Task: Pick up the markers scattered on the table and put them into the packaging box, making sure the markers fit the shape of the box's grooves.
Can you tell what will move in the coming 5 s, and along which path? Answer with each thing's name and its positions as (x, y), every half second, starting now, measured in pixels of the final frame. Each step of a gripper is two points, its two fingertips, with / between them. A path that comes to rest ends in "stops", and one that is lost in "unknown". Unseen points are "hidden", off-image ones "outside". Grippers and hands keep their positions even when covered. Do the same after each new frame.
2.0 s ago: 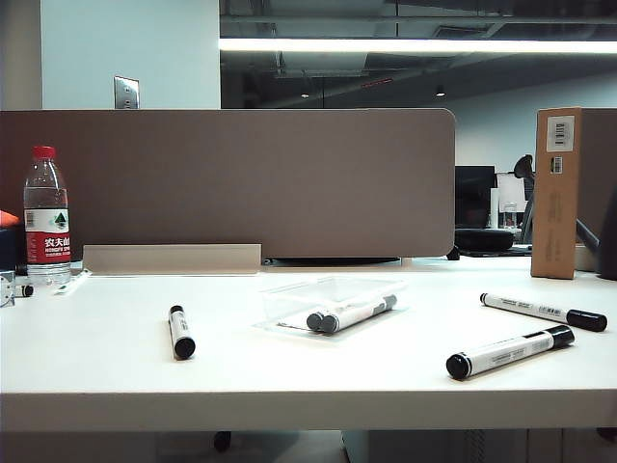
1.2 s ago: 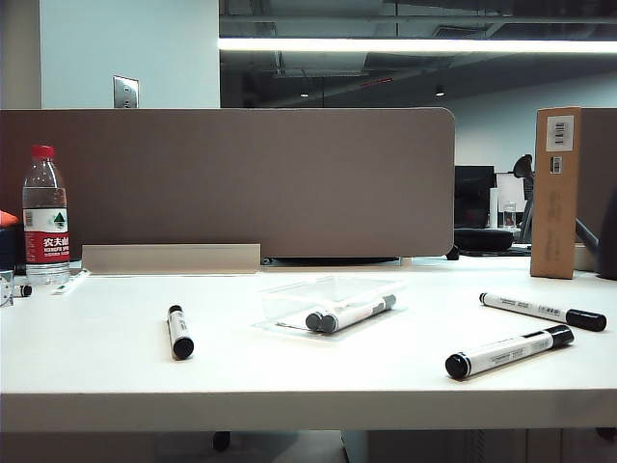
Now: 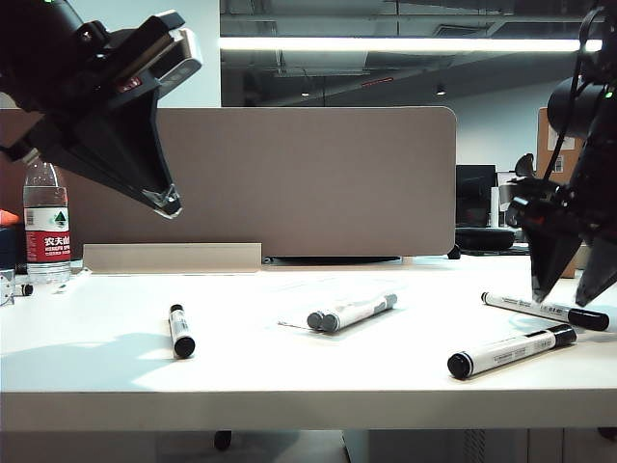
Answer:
white marker with black cap: (544, 312) (544, 306) (418, 221) (357, 238) (330, 264) (321, 305) stops
white marker with black cap: (511, 352) (511, 352) (511, 352) (511, 352) (511, 352) (511, 352) (511, 352) (511, 352) (511, 351) (512, 349) (547, 352)
robot's left gripper: (170, 211)/(173, 210) (122, 235)/(129, 234) (102, 238)/(108, 238) (93, 228)/(97, 230) (85, 226)/(89, 228) (85, 225)/(88, 228) (91, 222)/(95, 224) stops
robot's right gripper: (536, 304)/(579, 308) (545, 318)/(552, 318) (403, 221)/(409, 226) (328, 245)/(335, 250) (324, 247)/(343, 259) (320, 246)/(340, 259) (453, 250)/(490, 250) (532, 267)/(570, 255) (535, 320)/(530, 314) (524, 346)/(517, 334) (544, 371)/(537, 359)

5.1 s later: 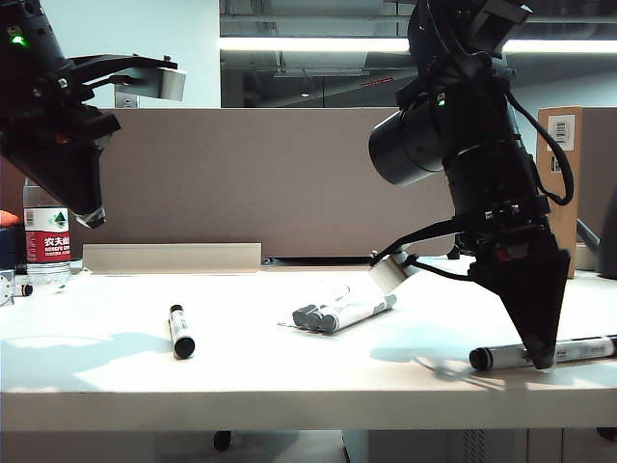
white marker with black cap: (321, 305) (321, 305) (321, 305) (321, 305) (321, 305) (293, 300) (276, 310) (280, 311) stops
white marker with black cap: (553, 352) (554, 350) (476, 268) (415, 239) (364, 260) (336, 270) (323, 263) (295, 263) (283, 275) (275, 287) (275, 291)
clear plastic packaging box: (333, 305) (333, 305) (333, 305) (333, 305) (333, 305) (308, 297) (290, 308) stops
white marker with black cap: (359, 313) (359, 313) (359, 313) (359, 313) (359, 313) (328, 317) (312, 317) stops
white marker with black cap: (344, 312) (344, 312) (344, 312) (344, 312) (344, 312) (316, 310) (296, 315) stops
robot's left gripper: (93, 221)/(97, 224) (93, 221)/(97, 224) (90, 223)/(94, 226) (88, 224)/(92, 227) (82, 228)/(86, 231) (76, 226)/(80, 229) (76, 226)/(80, 229) (69, 230)/(73, 233) (58, 230)/(62, 234) (57, 231)/(61, 234) (68, 226)/(72, 229)
robot's right gripper: (542, 370)/(536, 359) (526, 364)/(525, 360) (440, 259)/(443, 255) (379, 235)/(378, 230) (331, 261)/(328, 256) (316, 278)/(311, 273) (300, 263)/(296, 258) (279, 265)/(274, 260) (268, 269)/(257, 254) (272, 256)/(261, 234) (334, 134)/(352, 120)

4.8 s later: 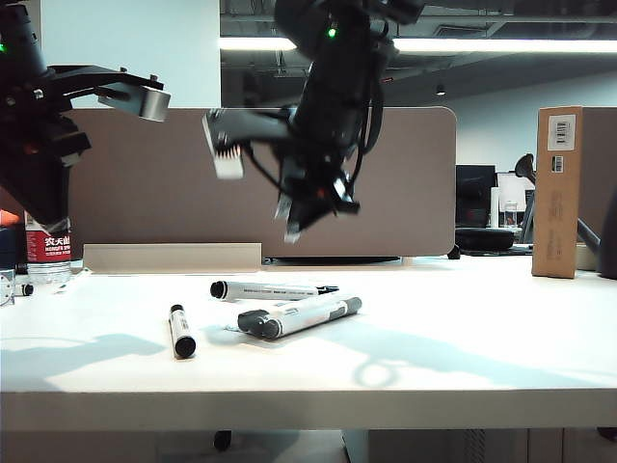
white marker with black cap: (181, 332) (181, 332) (181, 332) (186, 331) (194, 330) (200, 328) stops
robot's left gripper: (56, 231)/(60, 235) (95, 213)/(132, 219) (102, 303)/(181, 303) (101, 328)/(182, 326) (131, 345)/(214, 327) (144, 344)/(199, 332) (161, 300)/(215, 290) (127, 249)/(167, 263) (182, 222)/(169, 254) (205, 262)/(184, 290) (185, 262)/(167, 281)
robot's right gripper: (290, 227)/(284, 206) (390, 97)/(443, 89) (411, 60)/(484, 61) (435, 21)/(508, 23) (441, 23)/(515, 25) (442, 25)/(516, 27) (445, 18)/(519, 21) (448, 17)/(522, 20) (457, 6)/(532, 11) outside/(540, 2) outside/(537, 0)

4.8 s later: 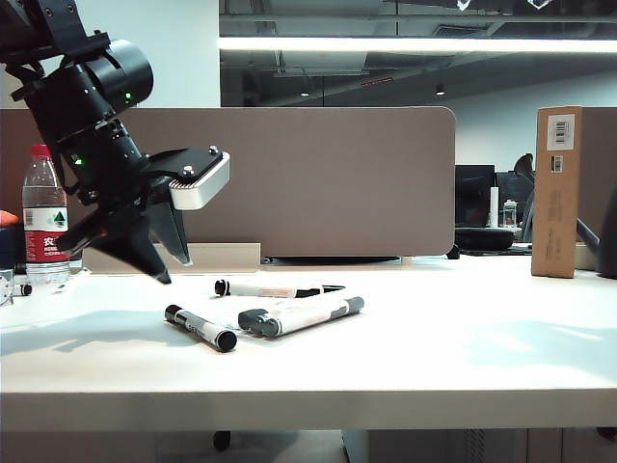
white marker with black cap: (284, 311) (284, 311) (284, 311) (284, 311) (284, 311) (356, 292) (392, 284) stops
white marker with black cap: (280, 290) (280, 290) (280, 290) (280, 290) (280, 290) (353, 277) (390, 271) stops
white marker with black cap: (202, 328) (202, 328) (202, 328) (204, 327) (206, 327) (220, 322) (251, 246) (311, 168) (376, 147) (388, 184) (396, 220)
clear plastic packaging box: (294, 308) (294, 308) (294, 308) (294, 308) (294, 308) (364, 291) (399, 284) stops
white marker with black cap: (313, 317) (313, 317) (313, 317) (313, 317) (313, 317) (385, 297) (421, 287) stops
white marker with black cap: (299, 315) (299, 315) (299, 315) (299, 315) (299, 315) (372, 297) (410, 287) stops
robot's left gripper: (187, 262)/(169, 283) (189, 254)/(171, 271) (179, 293)/(157, 308) (190, 298)/(171, 315) (197, 314)/(179, 329) (190, 319)/(186, 323) (219, 244)/(218, 248) (296, 154)/(300, 154) (376, 146)/(379, 139) (396, 174)/(398, 168) (398, 232)/(401, 226)
robot's right gripper: outside/(541, 3) outside/(531, 0) outside outside outside outside outside outside outside outside outside

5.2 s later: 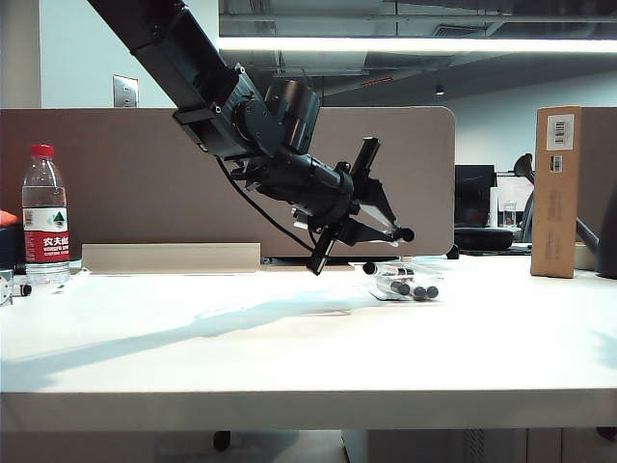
white marker with black cap: (397, 235) (417, 258) (437, 268) stops
robot's left gripper: (398, 237)/(402, 228) (390, 244)/(408, 197) (365, 218)/(381, 168) (356, 143)/(357, 137) (327, 123)/(329, 121) (306, 83)/(308, 81) outside outside outside outside outside

